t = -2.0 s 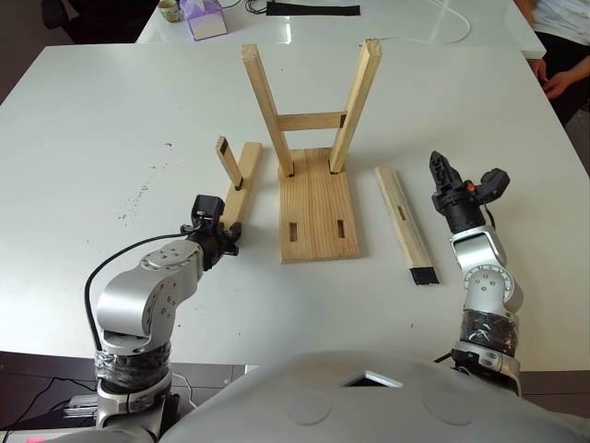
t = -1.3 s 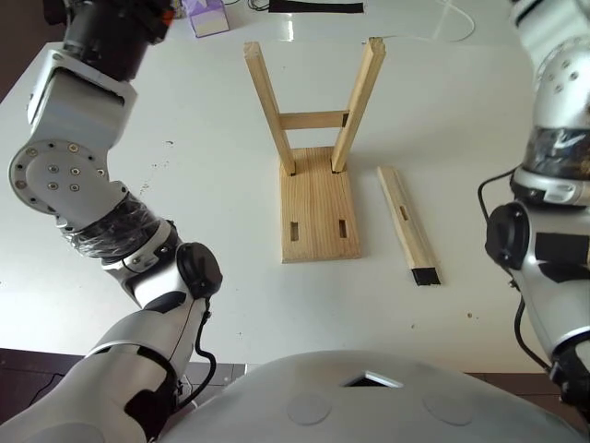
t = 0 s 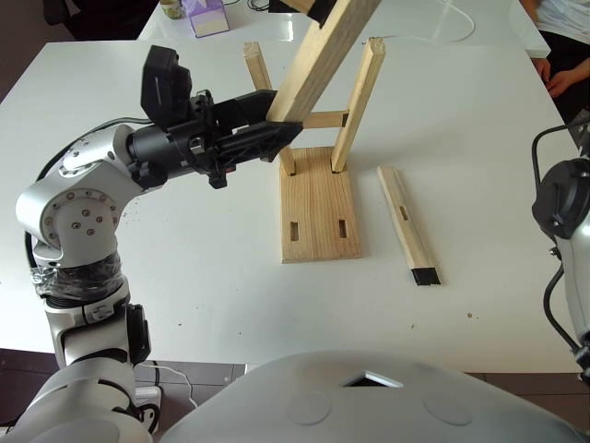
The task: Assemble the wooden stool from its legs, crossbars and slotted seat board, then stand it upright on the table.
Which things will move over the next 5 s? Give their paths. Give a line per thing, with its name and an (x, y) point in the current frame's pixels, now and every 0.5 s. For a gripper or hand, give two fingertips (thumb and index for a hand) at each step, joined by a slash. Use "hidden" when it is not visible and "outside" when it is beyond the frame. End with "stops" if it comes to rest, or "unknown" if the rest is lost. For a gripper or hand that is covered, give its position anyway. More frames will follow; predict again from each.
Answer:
wooden stool seat with two legs: (315, 164) (315, 164) (315, 164) (315, 164) (315, 164) (314, 156) (306, 150) (308, 146) stops
wooden leg with crossbar: (318, 39) (324, 44) (378, 90) (380, 149) (380, 175) (360, 182) (350, 180) (354, 173) (362, 168) stops
left gripper: (284, 93)/(302, 126) (287, 102)/(304, 136) (231, 102)/(253, 119) (169, 108)/(192, 95) (154, 121)/(157, 101) (170, 133)/(173, 107) (178, 144)/(181, 116) (161, 139)/(165, 109) (122, 161)/(126, 130) (77, 181)/(83, 145) (58, 189)/(64, 150)
right gripper: outside (424, 0)/(433, 0) (412, 62)/(416, 40) (390, 136)/(393, 110) (384, 167)/(383, 141) (363, 184)/(361, 156) (354, 184)/(352, 156) (372, 170)/(376, 128) (387, 204)/(402, 171) (392, 216)/(418, 195) (399, 238)/(423, 217)

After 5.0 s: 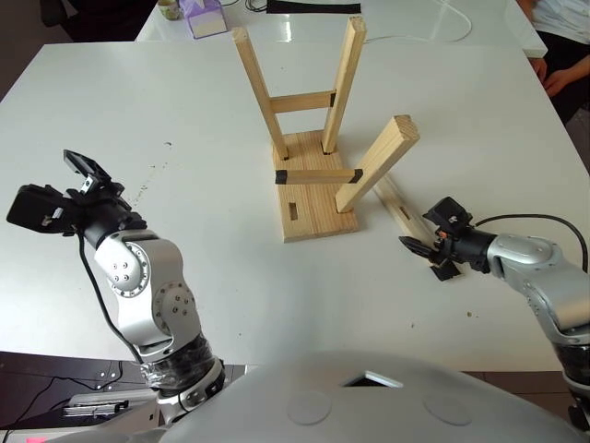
wooden leg with crossbar: (363, 167) (363, 167) (363, 167) (363, 167) (363, 167) (363, 167) (365, 162) (369, 154) (372, 146) stops
slotted wooden leg: (412, 224) (417, 226) (483, 39) (450, 28) (418, 42) (380, 69) (332, 75) (265, 64) (198, 53) (244, 157) (253, 177)
left gripper: (58, 189)/(64, 150) (55, 194)/(61, 154) (115, 88)/(132, 60) (209, 25)/(232, 17) (309, 0)/(336, 0) (331, 0)/(362, 7) (284, 0)/(316, 10) (211, 0)/(241, 8) (138, 0)/(166, 6) (235, 135)/(255, 152) (249, 157)/(264, 181)
right gripper: (399, 238)/(423, 217) (419, 245)/(437, 227) (463, 63)/(483, 70) (436, 18)/(453, 20) (410, 65)/(425, 28) (387, 126)/(395, 76) outside outside outside (538, 0)/(563, 0) (530, 0)/(557, 0)

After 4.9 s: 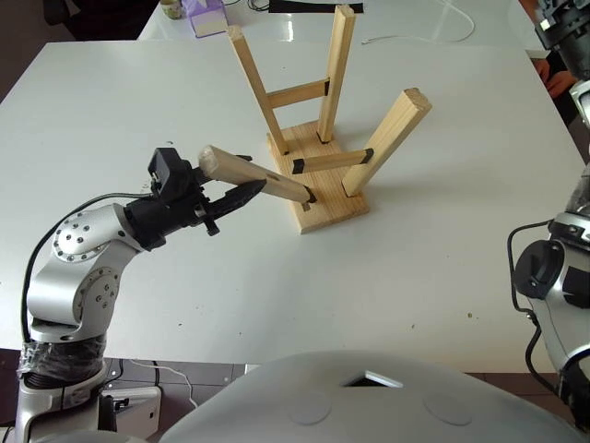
wooden stool seat with two legs: (306, 137) (306, 137) (314, 132) (324, 135) (331, 140) (335, 138) (339, 136) (342, 135) (342, 135) (345, 135) (339, 131)
wooden leg with crossbar: (372, 146) (372, 146) (376, 144) (376, 154) (380, 163) (392, 157) (403, 151) (410, 148) (411, 148) (414, 149) (397, 150)
slotted wooden leg: (256, 178) (242, 172) (250, 165) (262, 160) (278, 157) (292, 158) (306, 158) (314, 159) (320, 161) (322, 162) (305, 165)
left gripper: (252, 158)/(267, 182) (239, 154)/(252, 179) (250, 149)/(259, 174) (266, 143)/(271, 169) (285, 141)/(289, 168) (300, 142)/(306, 169) (314, 142)/(323, 171) (323, 143)/(333, 171) (327, 144)/(336, 171) (328, 145)/(337, 173) (312, 150)/(319, 177)
right gripper: (533, 0)/(560, 0) (520, 0)/(544, 0) (478, 40)/(502, 43) (429, 75)/(455, 75) (397, 81)/(421, 78) (386, 54)/(405, 49) (375, 26)/(388, 19) (341, 111)/(347, 104) (335, 166)/(338, 161) outside (409, 133)/(414, 128)

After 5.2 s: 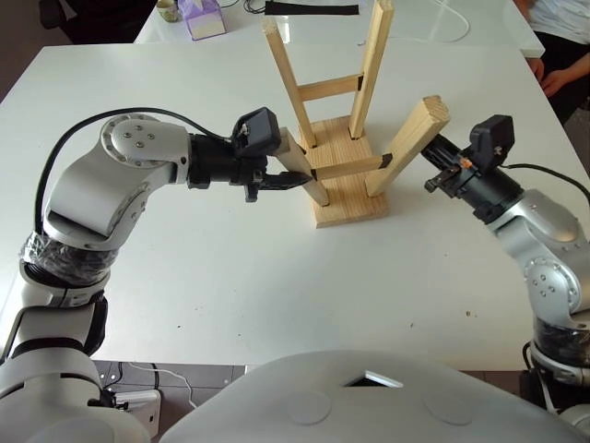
wooden stool seat with two legs: (336, 130) (329, 137) (313, 129) (318, 141) stops
wooden leg with crossbar: (391, 150) (382, 158) (365, 145) (371, 163) (367, 164) (364, 165) (362, 165) (358, 165) stops
slotted wooden leg: (298, 166) (289, 167) (271, 166) (277, 172) (274, 168) (270, 165) (268, 163) (266, 161) stops
left gripper: (305, 151)/(312, 178) (297, 151)/(303, 179) (277, 153)/(285, 178) (286, 151)/(289, 184) (263, 148)/(268, 167) (241, 144)/(246, 150) (213, 133)/(218, 133) (192, 121)/(197, 121) (186, 81)/(192, 81) (225, 13)/(232, 13) (197, 31)/(204, 33)
right gripper: (409, 133)/(414, 128) (474, 107)/(478, 103) (389, 133)/(395, 127) (431, 118)/(435, 114) (420, 114)/(425, 111) (410, 110)/(415, 107) (421, 116)/(427, 114) (464, 87)/(470, 85) (461, 41)/(467, 41) (390, 7)/(397, 7) (396, 49)/(401, 44)

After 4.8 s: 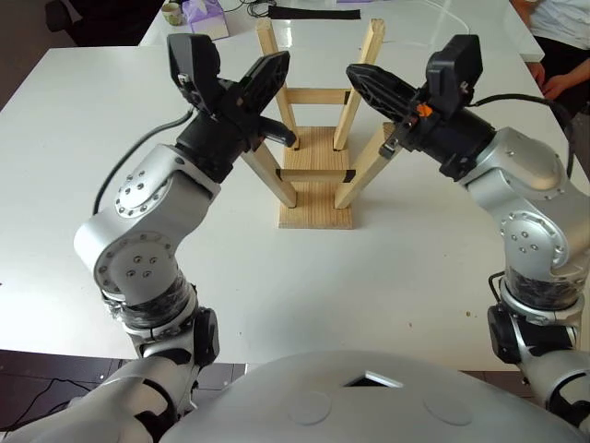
wooden stool seat with two legs: (317, 138) (313, 138) (310, 138) (283, 151) (255, 164) (319, 162) (337, 165) (340, 165) stops
wooden leg with crossbar: (356, 166) (352, 165) (349, 165) (355, 159) (361, 152) (376, 168) (387, 190) (390, 190) stops
slotted wooden leg: (264, 162) (259, 162) (256, 162) (245, 183) (234, 204) (241, 203) (240, 197) (243, 197) (246, 197) (249, 197) (248, 201)
left gripper: (284, 52)/(289, 54) (66, 0)/(76, 0) (285, 232)/(287, 235) (244, 229)/(246, 233) (204, 226)/(206, 230) (242, 230)/(244, 234) (247, 220)/(249, 223) (247, 222)/(249, 226) (247, 224)/(249, 228) (247, 226)/(249, 230) (252, 231)/(254, 234)
right gripper: (347, 71)/(350, 66) (470, 17)/(477, 11) (361, 164)/(363, 160) (379, 169)/(381, 165) (396, 174)/(398, 171) (369, 200)/(371, 197) (380, 224)/(381, 221) (382, 225)/(383, 222) (385, 227)/(386, 223) stops

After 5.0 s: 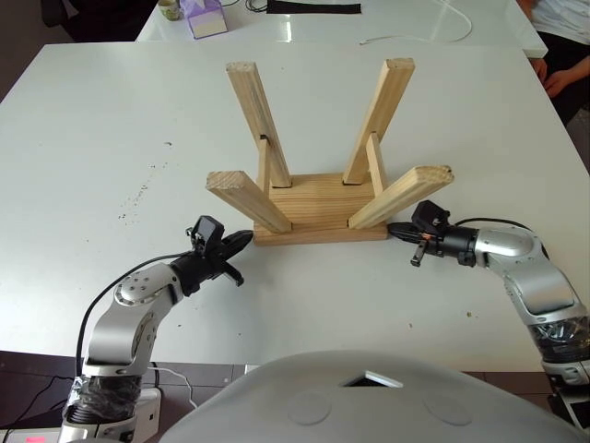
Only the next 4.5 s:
wooden stool seat with two legs: (343, 166) (338, 168) (339, 168) (348, 170) (347, 170) (344, 170) (338, 190) (330, 199) stops
wooden leg with crossbar: (395, 190) (387, 195) (388, 195) (401, 196) (402, 194) (398, 194) (395, 154) (383, 134) (381, 131) (381, 130)
slotted wooden leg: (248, 201) (239, 200) (241, 201) (253, 208) (255, 209) (249, 207) (244, 158) (261, 133) (265, 128) (265, 127)
left gripper: (252, 231)/(254, 234) (239, 235)/(241, 239) (246, 234)/(248, 238) (255, 239)/(256, 244) (256, 240)/(258, 245) (252, 239)/(254, 244) (239, 244)/(241, 249) (233, 213)/(236, 218) (198, 214)/(201, 218) (209, 219)/(217, 233)
right gripper: (386, 229)/(387, 225) (382, 228)/(383, 224) (382, 229)/(383, 225) (394, 227)/(396, 223) (393, 231)/(394, 228) (388, 234)/(389, 230) (403, 240)/(404, 235) (409, 215)/(410, 210) (427, 215)/(429, 210) (416, 237)/(420, 221)
hand on the left: (547, 76)/(542, 82) (548, 77)/(543, 83) (546, 75)/(542, 82) (550, 76)/(545, 83) (547, 77)/(545, 85) (544, 74)/(543, 82) (544, 76)/(544, 84) (543, 76)/(543, 84) (552, 47)/(549, 55) outside
hand on the right: (544, 86)/(548, 93) (545, 87)/(549, 94) (544, 85)/(549, 93) (547, 84)/(549, 92) outside outside outside outside (542, 35)/(545, 47) (536, 52)/(540, 63)

